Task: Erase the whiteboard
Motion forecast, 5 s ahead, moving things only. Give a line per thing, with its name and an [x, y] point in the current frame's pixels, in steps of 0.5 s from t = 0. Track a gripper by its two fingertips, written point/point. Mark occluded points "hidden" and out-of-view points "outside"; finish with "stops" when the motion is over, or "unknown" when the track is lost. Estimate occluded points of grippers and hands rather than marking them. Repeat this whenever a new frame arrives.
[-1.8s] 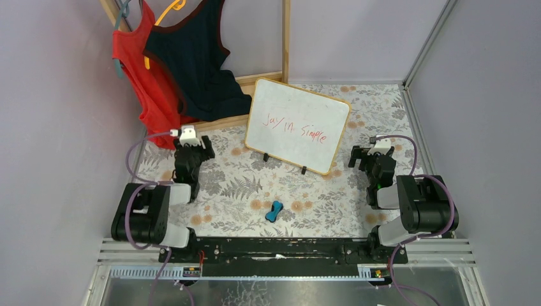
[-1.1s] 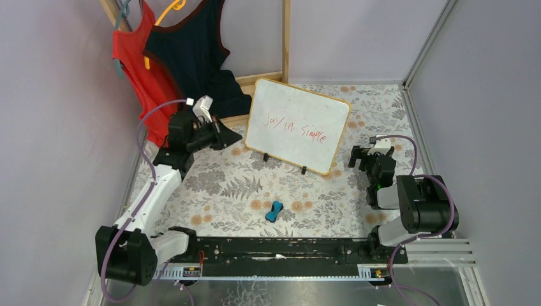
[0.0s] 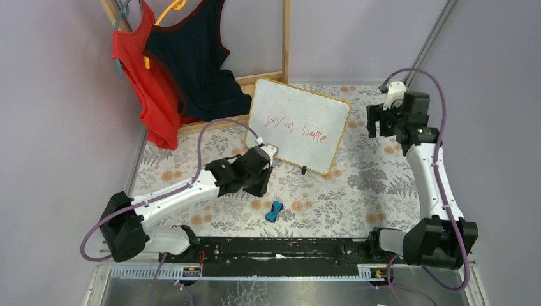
robot's left gripper: [263, 189]/[266, 191] [266, 207]/[273, 212] [275, 208]/[282, 214] [272, 206]/[279, 212] [272, 208]/[279, 213] [272, 209]/[279, 214] [276, 211]/[276, 211] [274, 202]/[274, 202] [258, 173]/[258, 173] [273, 209]/[273, 209] [271, 210]/[279, 216]
robot's right gripper: [368, 126]/[389, 121] [368, 125]/[385, 123] [366, 128]/[384, 127] [365, 128]/[384, 126] [365, 129]/[384, 127] [365, 129]/[384, 127] [365, 130]/[384, 128] [367, 127]/[389, 126] [381, 111]/[401, 108] [379, 117]/[398, 114] [378, 117]/[398, 114]

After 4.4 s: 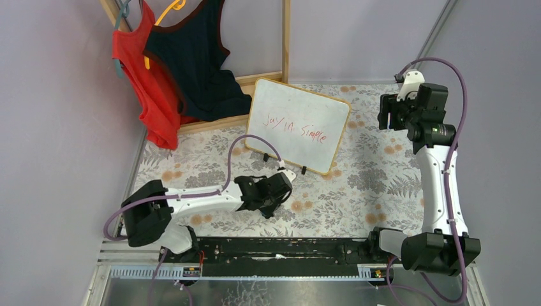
blue bone-shaped eraser: hidden [268, 210] [268, 209] [267, 208] [267, 208] [267, 208] [267, 208] [267, 208] [265, 201] [262, 193] hidden
robot's left gripper: [272, 208]/[272, 208] [271, 211]/[278, 216] [271, 204]/[280, 210] [263, 202]/[271, 207] [264, 202]/[271, 207] [265, 203]/[272, 208] [265, 205]/[272, 209] [268, 206]/[272, 208] [268, 205]/[269, 206] [255, 173]/[256, 173] [253, 161]/[253, 161]
robot's right gripper: [379, 116]/[399, 113] [378, 116]/[398, 114] [377, 119]/[396, 117] [376, 121]/[395, 119] [375, 121]/[395, 119] [375, 121]/[395, 118] [375, 122]/[395, 119] [375, 122]/[395, 119] [375, 122]/[394, 120] [376, 112]/[393, 109] [378, 104]/[388, 101]

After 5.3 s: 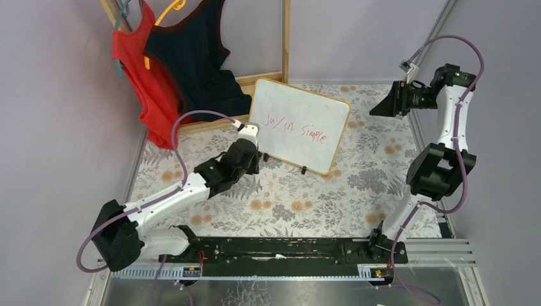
blue bone-shaped eraser: hidden hidden hidden hidden hidden hidden hidden hidden hidden [272, 118] [284, 121]
robot's left gripper: [256, 159]/[257, 159] [261, 158]/[262, 158] [260, 154]/[260, 154] [260, 150]/[261, 150] [264, 144]/[265, 144] [265, 123]/[266, 123] [265, 122]/[265, 122] [263, 123]/[264, 123] [259, 112]/[260, 112] [265, 112]/[266, 112] [289, 120]/[290, 120]
robot's right gripper: [370, 112]/[376, 111] [354, 115]/[358, 114] [347, 111]/[351, 109] [340, 112]/[344, 110] [341, 111]/[342, 111] [341, 111]/[341, 111] [341, 112]/[341, 112] stops

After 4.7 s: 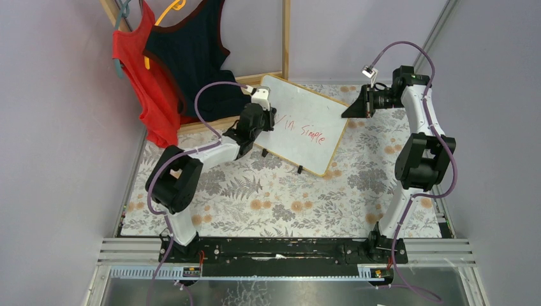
blue bone-shaped eraser: [272, 118] [292, 123] [267, 113] [278, 118] [287, 124] [270, 125] [276, 126] [281, 125] [273, 124] [268, 124] [265, 126]
robot's left gripper: [272, 114]/[272, 114] [290, 119]/[290, 119] [265, 108]/[265, 108] [273, 112]/[274, 112] [293, 124]/[294, 124] [261, 121]/[261, 121] [274, 122]/[275, 122] [284, 122]/[285, 122] [255, 117]/[256, 117] [268, 122]/[269, 122] [281, 127]/[282, 127]

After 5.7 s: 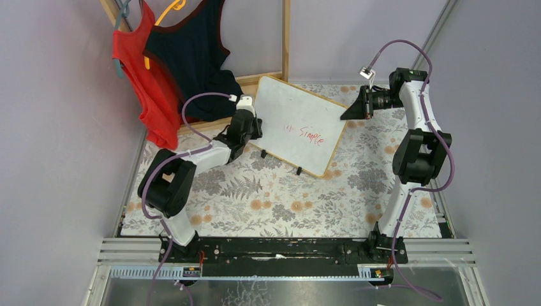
blue bone-shaped eraser: [258, 128] [266, 130] [274, 132] [273, 132] [282, 135] [296, 138] [281, 131] [287, 131] [324, 141] [320, 142] [297, 127]
robot's left gripper: [258, 125]/[259, 125] [289, 126]/[290, 126] [293, 127]/[294, 127] [267, 129]/[268, 129] [282, 133]/[283, 133] [296, 136]/[297, 136] [278, 128]/[279, 128] [286, 129]/[286, 129] [323, 138]/[323, 139] [318, 138]/[318, 138] [293, 123]/[294, 123]

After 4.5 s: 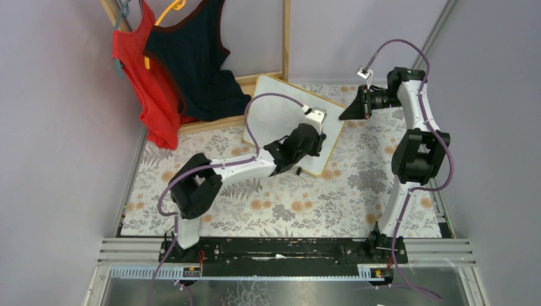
blue bone-shaped eraser: [320, 142] [297, 127] [313, 138] [310, 142] [288, 137] [309, 145] [299, 137] [302, 137] [315, 145] hidden hidden
robot's left gripper: [317, 138]/[318, 138] [293, 123]/[294, 123] [308, 131]/[309, 131] [310, 143]/[311, 143] [284, 133]/[285, 134] [307, 138]/[308, 139] [304, 138]/[304, 138] [288, 129]/[289, 129] [323, 145]/[324, 145] [303, 139]/[304, 139] [295, 134]/[295, 134]

